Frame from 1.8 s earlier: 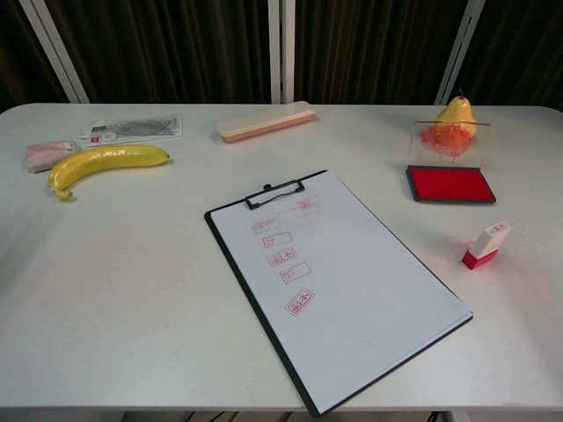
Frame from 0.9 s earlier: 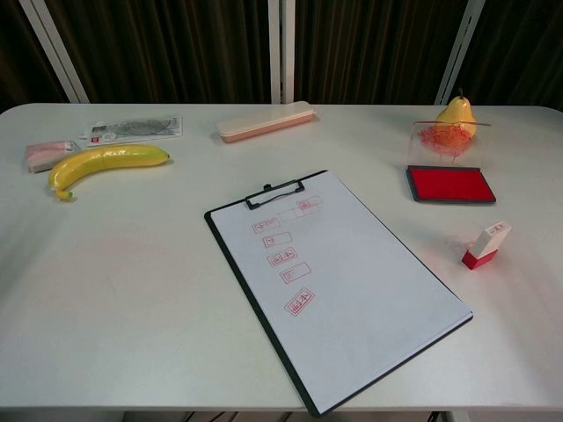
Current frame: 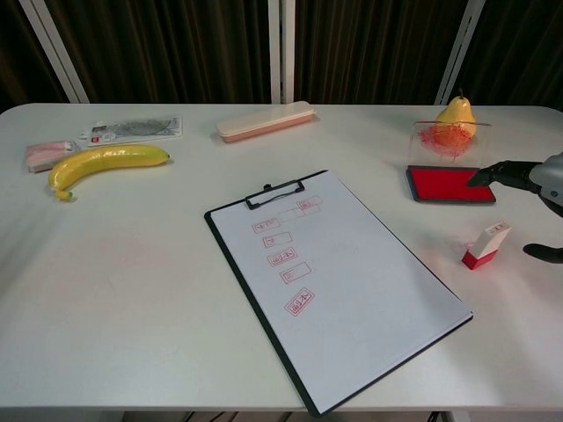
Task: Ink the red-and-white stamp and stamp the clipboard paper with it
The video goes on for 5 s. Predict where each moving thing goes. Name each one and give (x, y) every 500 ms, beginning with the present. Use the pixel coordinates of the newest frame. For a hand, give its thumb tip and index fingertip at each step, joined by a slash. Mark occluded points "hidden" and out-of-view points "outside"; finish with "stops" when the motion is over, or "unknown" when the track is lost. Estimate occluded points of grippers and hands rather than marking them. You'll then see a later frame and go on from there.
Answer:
red-and-white stamp: (486, 245) (486, 245) (486, 245) (485, 245) (486, 242) (495, 185) (487, 165) (474, 168) (469, 170) (453, 152) (383, 202)
right robot hand: (524, 249)/(469, 184) (508, 252)/(469, 208) (495, 252)/(472, 228) (490, 251)/(477, 234) (489, 246)/(482, 233) (494, 188)/(488, 175) (485, 167)/(479, 154) (472, 172)/(466, 159) (466, 177)/(459, 164) (451, 157)/(444, 143) (386, 209)/(375, 196)

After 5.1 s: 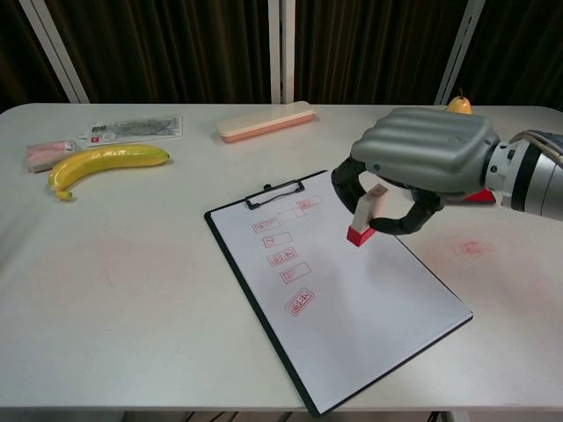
red-and-white stamp: (367, 215) (335, 274) (317, 315) (317, 325) (324, 306) (358, 217) (441, 212) (467, 229) (473, 236) (477, 236) (480, 240)
right robot hand: (371, 223)/(359, 211) (340, 280)/(325, 270) (321, 320)/(306, 311) (321, 330)/(305, 321) (328, 313)/(312, 303) (361, 227)/(348, 214) (442, 221)/(431, 208) (469, 237)/(457, 224) (474, 243)/(463, 232) (479, 243)/(466, 233) (491, 237)/(455, 215)

